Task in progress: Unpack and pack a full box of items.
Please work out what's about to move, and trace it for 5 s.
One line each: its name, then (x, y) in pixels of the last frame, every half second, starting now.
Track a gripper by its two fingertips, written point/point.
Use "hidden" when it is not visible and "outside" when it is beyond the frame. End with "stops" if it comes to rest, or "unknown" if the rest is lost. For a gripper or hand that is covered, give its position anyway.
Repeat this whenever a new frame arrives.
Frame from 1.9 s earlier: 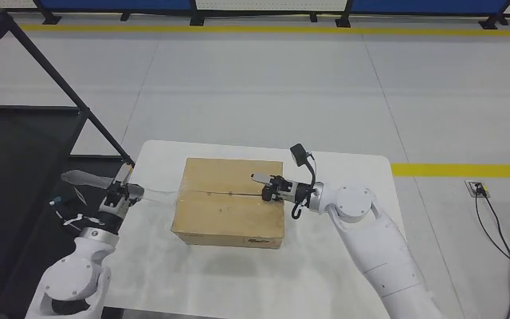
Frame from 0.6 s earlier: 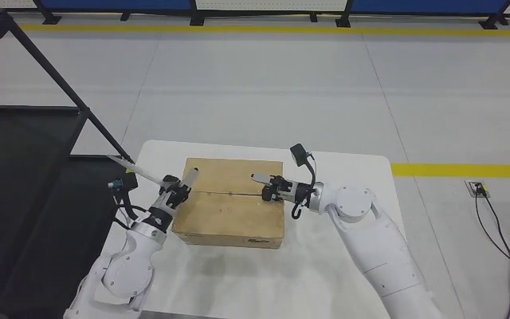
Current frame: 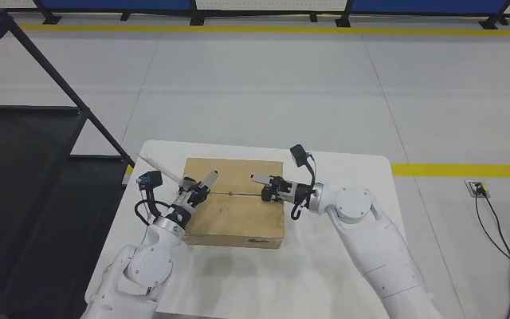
clear tape strip: (163, 174) (172, 173) (179, 173) (185, 176) (197, 186) (198, 187) stops
robot's left gripper: (191, 182)/(217, 172) (202, 185)/(231, 181) (202, 183)/(233, 181) (206, 183)/(241, 187) (211, 184)/(247, 188) (211, 184)/(247, 188) (205, 184)/(240, 185) (204, 181)/(237, 181) (163, 181)/(187, 175) (143, 192)/(143, 185) (189, 189)/(194, 173)
robot's right gripper: (252, 176)/(264, 192) (252, 182)/(264, 196) (253, 182)/(265, 196) (258, 183)/(268, 197) (260, 184)/(270, 198) (261, 183)/(270, 197) (264, 180)/(273, 195) (274, 178)/(278, 191) (275, 176)/(279, 190) (264, 173)/(270, 181) (285, 178)/(287, 186)

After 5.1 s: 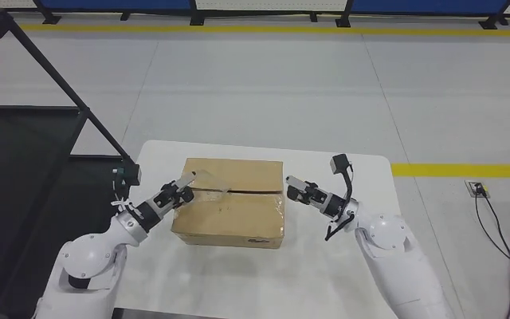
clear tape strip: (200, 190) (202, 191) (206, 192) (227, 196) stops
robot's left gripper: (188, 188)/(193, 172) (206, 185)/(213, 163) (221, 177)/(229, 157) (244, 181)/(258, 164) (204, 167)/(203, 152) (128, 203)/(116, 196) (120, 208)/(105, 201) (107, 220)/(86, 213) (114, 224)/(95, 217) (124, 215)/(109, 203) (111, 238)/(97, 229)
robot's right gripper: (288, 178)/(290, 187) (295, 176)/(295, 186) (297, 179)/(297, 189) (308, 179)/(304, 188) (293, 172)/(286, 187) (254, 164)/(261, 185) (238, 175)/(254, 193) (213, 175)/(234, 193) (191, 171)/(213, 190) (178, 177)/(200, 195) (155, 180)/(183, 196)

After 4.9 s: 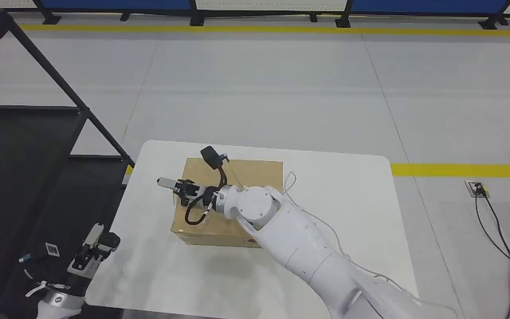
robot's left gripper: (112, 235)/(97, 225) (109, 250)/(93, 242) (103, 255)/(83, 247) (109, 252)/(91, 243) (114, 248)/(97, 239) (124, 242)/(111, 233) (132, 239)/(122, 230) (135, 239)/(126, 229) (137, 239)/(128, 229) (139, 238)/(130, 229) (142, 236)/(134, 226)
robot's right gripper: (158, 179)/(185, 195) (143, 181)/(175, 195) (138, 187)/(175, 197) (141, 177)/(174, 191) (165, 175)/(193, 194) (189, 171)/(214, 192) (199, 173)/(222, 193) (210, 175)/(231, 195) (225, 179)/(250, 198) (248, 171)/(269, 194) (261, 167)/(277, 192)

